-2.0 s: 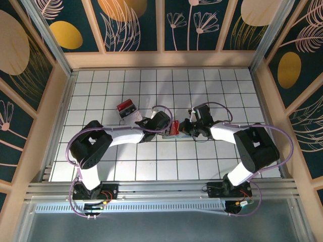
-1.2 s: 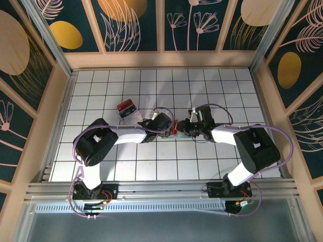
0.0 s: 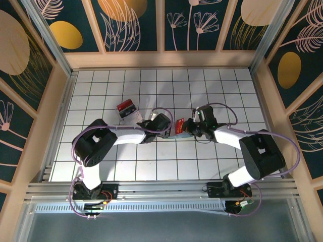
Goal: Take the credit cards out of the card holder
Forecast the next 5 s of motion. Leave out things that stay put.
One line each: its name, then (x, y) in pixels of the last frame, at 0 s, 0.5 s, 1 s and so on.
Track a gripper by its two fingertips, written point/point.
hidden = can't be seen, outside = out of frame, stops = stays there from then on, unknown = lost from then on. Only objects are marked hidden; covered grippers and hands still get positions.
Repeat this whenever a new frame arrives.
red credit card: (179, 126) (181, 120) (180, 112) (176, 110) (173, 108) (171, 106) hidden (123, 105) hidden hidden hidden
robot's left gripper: (151, 124)/(167, 127) (151, 117)/(168, 119) (155, 107)/(169, 107) (167, 105)/(174, 105) (172, 104)/(173, 104) (165, 102)/(165, 102) (138, 94)/(138, 94) (128, 94)/(128, 94) (126, 97)/(126, 98) (127, 100)/(127, 100) (127, 104)/(128, 104)
robot's right gripper: (181, 127)/(182, 127) (185, 121)/(185, 122) (183, 114)/(183, 114) (178, 110)/(178, 110) (178, 109)/(178, 109) (180, 111)/(183, 111) (188, 110)/(194, 110) (192, 109)/(201, 111) stops

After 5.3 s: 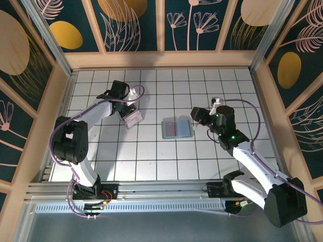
robot's left gripper: (127, 105)/(128, 106) (125, 100)/(128, 103) (118, 83)/(130, 91) (125, 86)/(144, 92) (118, 96)/(136, 94) stops
robot's right gripper: (193, 108)/(201, 110) (192, 109)/(201, 110) (190, 111)/(197, 112) (178, 116)/(185, 116) (170, 124)/(177, 123) (165, 130)/(174, 128) (164, 132)/(175, 129) (165, 133)/(175, 130) (168, 132)/(172, 131) (172, 136)/(176, 135) (175, 134)/(182, 132)

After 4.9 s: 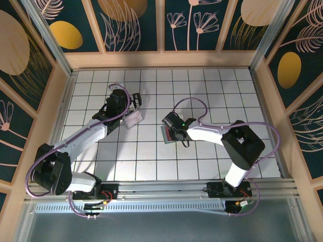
robot's left gripper: (119, 97)/(137, 94) (119, 97)/(137, 94) (119, 96)/(137, 94) (123, 101)/(142, 100) (142, 114)/(160, 117) (148, 122)/(165, 126) (147, 127)/(164, 130) stops
robot's right gripper: (174, 134)/(181, 132) (179, 129)/(185, 128) (187, 131)/(191, 130) (190, 127)/(194, 127) (190, 123)/(193, 123) (183, 122)/(186, 122) (177, 128)/(180, 128) (175, 131)/(178, 132) (174, 132)/(177, 132) stops

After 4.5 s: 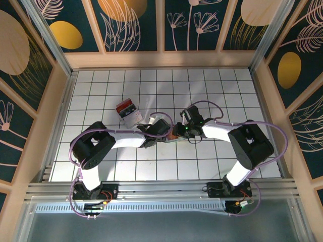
red credit card: (172, 133) (171, 132) (171, 132) (172, 131) (173, 131) (175, 131) (176, 131) (176, 131) stops
robot's left gripper: (146, 128)/(163, 131) (145, 127)/(162, 130) (145, 127)/(162, 130) (145, 127)/(162, 130) (145, 127)/(162, 130) (147, 123)/(164, 127) (151, 119)/(168, 124) (155, 121)/(172, 126) stops
robot's right gripper: (173, 132)/(176, 132) (173, 133)/(175, 133) (173, 131)/(174, 131) (175, 130)/(176, 131) (177, 130)/(178, 130) (179, 130)/(179, 130) (180, 130)/(180, 130) (180, 130)/(180, 130) (182, 130)/(182, 131) stops

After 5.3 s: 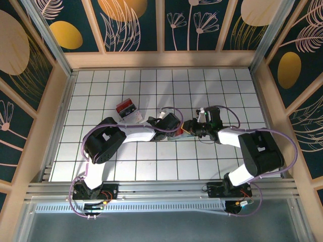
red credit card: (178, 130) (179, 130) (184, 128) (188, 120) (189, 111) (183, 105) (181, 104) (176, 103) (158, 96) hidden hidden
robot's left gripper: (155, 121)/(171, 125) (155, 121)/(171, 125) (155, 121)/(171, 125) (154, 118)/(171, 121) (156, 103)/(173, 103) (168, 104)/(177, 104) (177, 103)/(180, 103) (177, 104)/(177, 104) (158, 96)/(158, 96) (136, 96)/(136, 97) (128, 97)/(128, 97)
robot's right gripper: (181, 126)/(182, 127) (182, 127)/(182, 127) (187, 127)/(187, 127) (192, 119)/(193, 119) (193, 111)/(193, 111) (188, 106)/(188, 106) (187, 105)/(187, 105) (185, 107)/(186, 107) (193, 104)/(199, 104) (199, 107)/(206, 109) (201, 107)/(209, 109)

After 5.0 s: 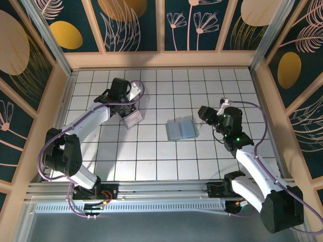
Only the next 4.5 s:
clear tiered card stand: (130, 114) (130, 114) (130, 113) (132, 113) (136, 114) stops
robot's left gripper: (129, 97)/(129, 97) (126, 103)/(126, 103) (126, 105)/(126, 105) (129, 105)/(130, 105) (134, 104)/(135, 106) (127, 95)/(133, 100) (123, 91)/(139, 94) (121, 102)/(138, 99) (123, 102)/(139, 99) (124, 102)/(140, 99)
robot's right gripper: (201, 107)/(209, 109) (201, 107)/(209, 109) (201, 106)/(209, 109) (201, 106)/(209, 109) (200, 107)/(208, 109) (194, 113)/(201, 114) (177, 123)/(184, 123) (171, 131)/(178, 130) (170, 133)/(180, 130) (172, 134)/(179, 132)

